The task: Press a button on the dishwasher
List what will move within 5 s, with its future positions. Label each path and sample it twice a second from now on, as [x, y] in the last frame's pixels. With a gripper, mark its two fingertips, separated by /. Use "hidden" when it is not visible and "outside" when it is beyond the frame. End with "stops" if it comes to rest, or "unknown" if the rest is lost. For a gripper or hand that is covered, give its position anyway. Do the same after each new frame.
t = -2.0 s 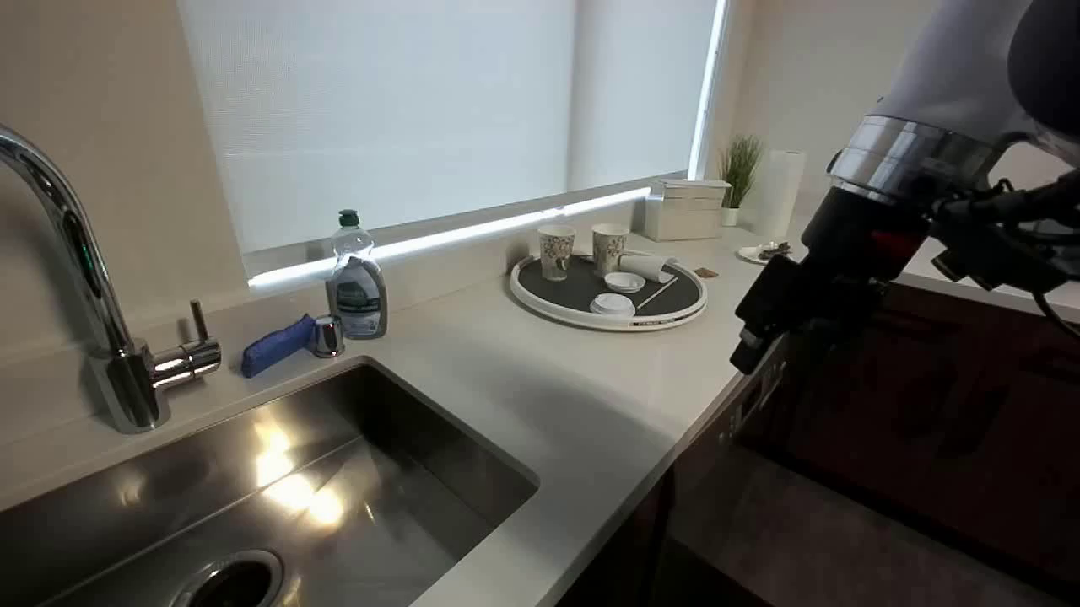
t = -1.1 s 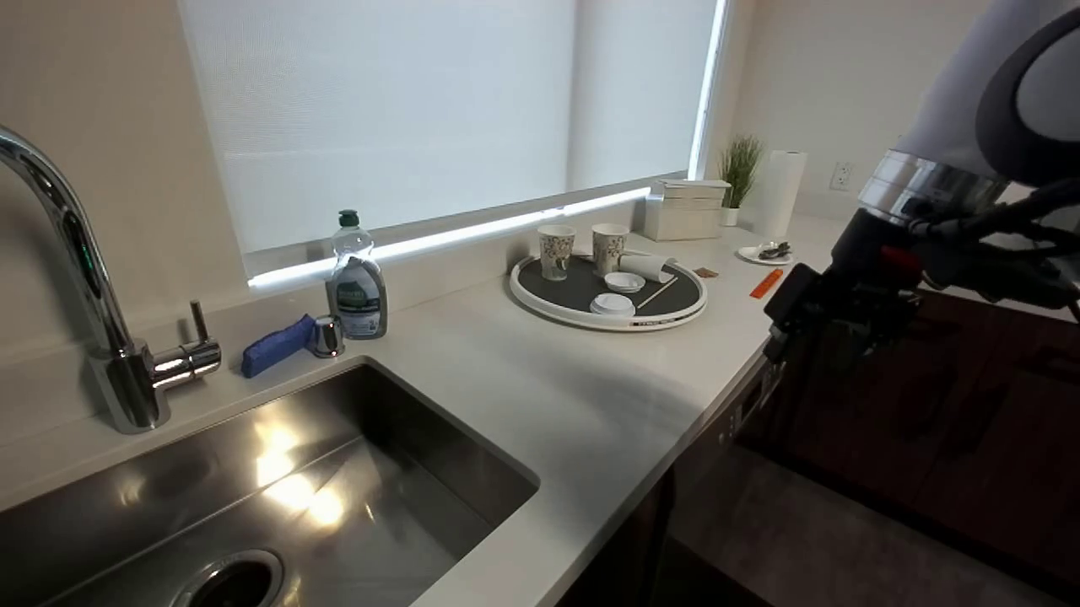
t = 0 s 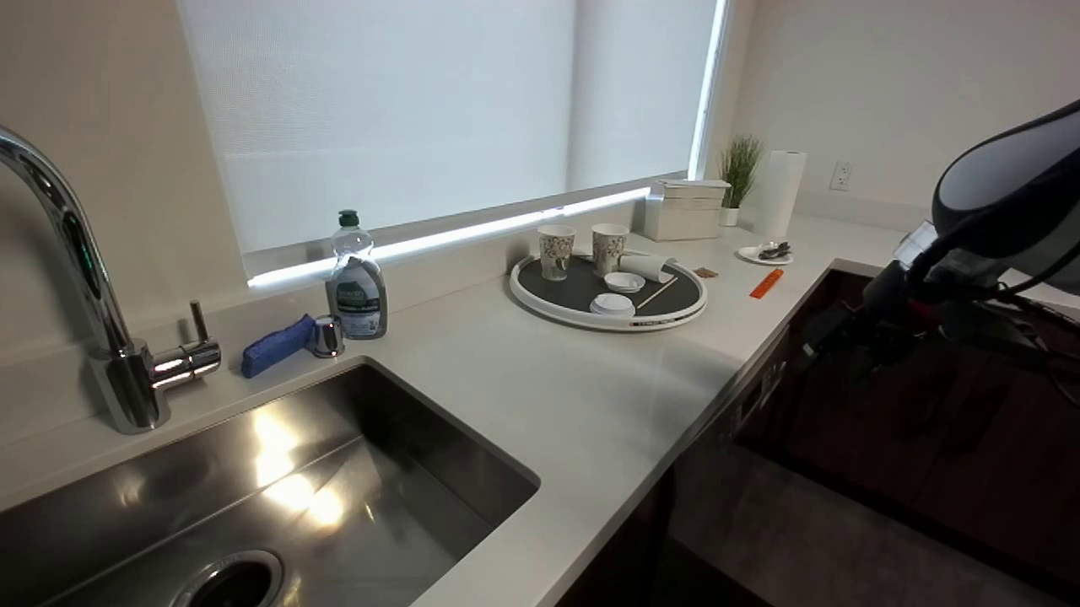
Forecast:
gripper: [844, 379]/[800, 372] [843, 379]/[799, 372] [863, 394]/[817, 388] [866, 402]/[829, 406] [859, 398]/[828, 408] [859, 399]/[829, 410] [857, 396]/[828, 408] [845, 401]/[828, 411] [813, 407]/[811, 409] [794, 403]/[794, 403] [783, 397]/[783, 397]

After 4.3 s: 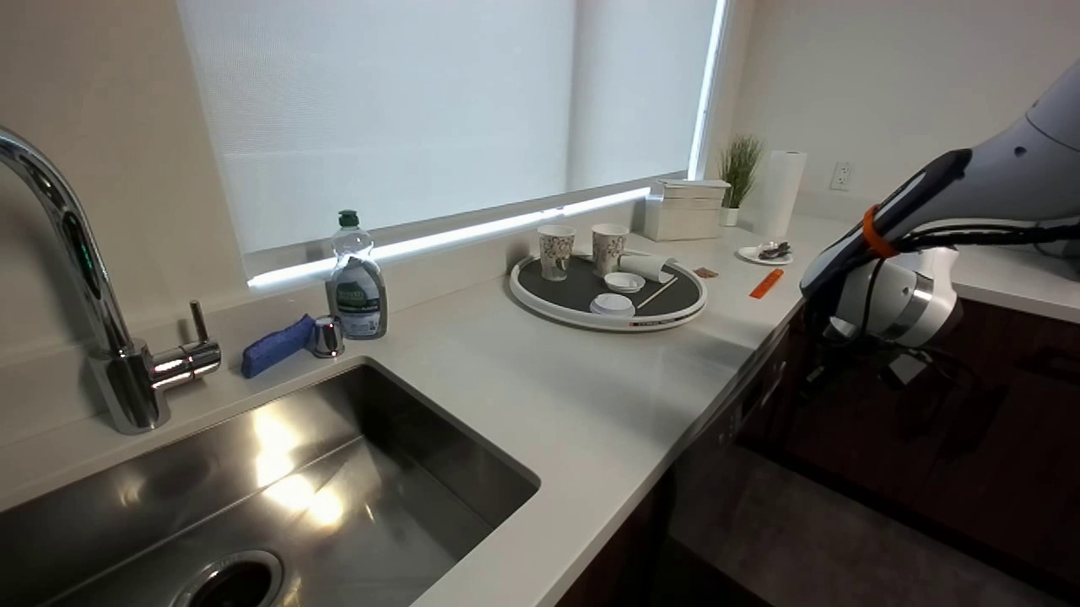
gripper: [798, 404]/[798, 404] [786, 399]/[786, 400] [776, 392]/[776, 392] [769, 389]/[769, 389] [768, 389]/[768, 389] [768, 389]/[767, 389] [768, 389]/[768, 389] [768, 389]/[768, 389] [769, 390]/[769, 390] [773, 391]/[773, 392] [785, 392]/[785, 393]

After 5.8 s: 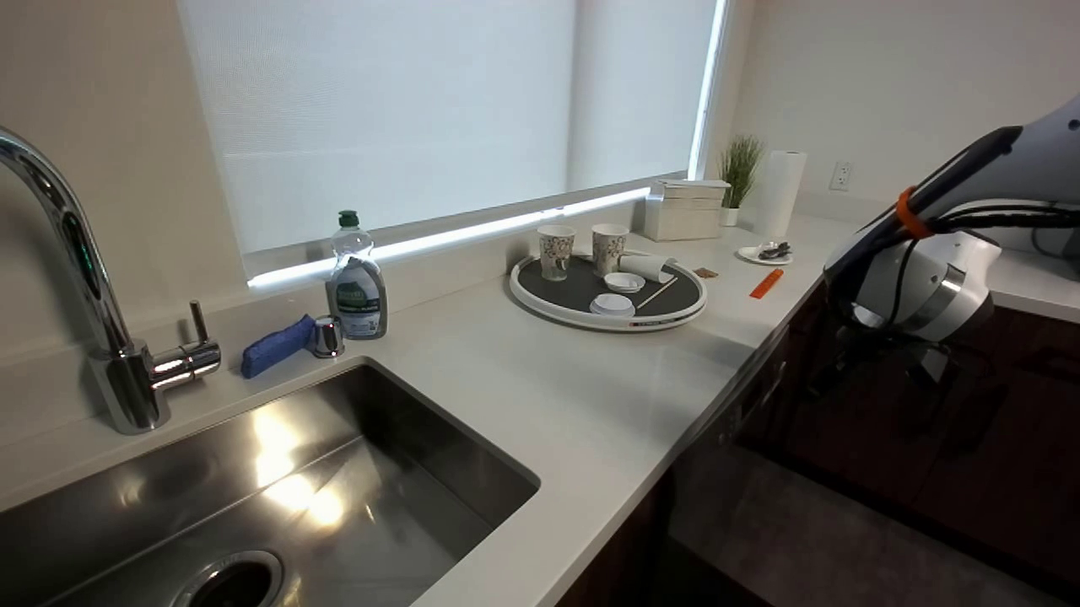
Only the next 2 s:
gripper: [819, 384]/[806, 400] [840, 379]/[825, 400] [853, 368]/[836, 390] [856, 352]/[837, 372] [856, 344]/[835, 360]

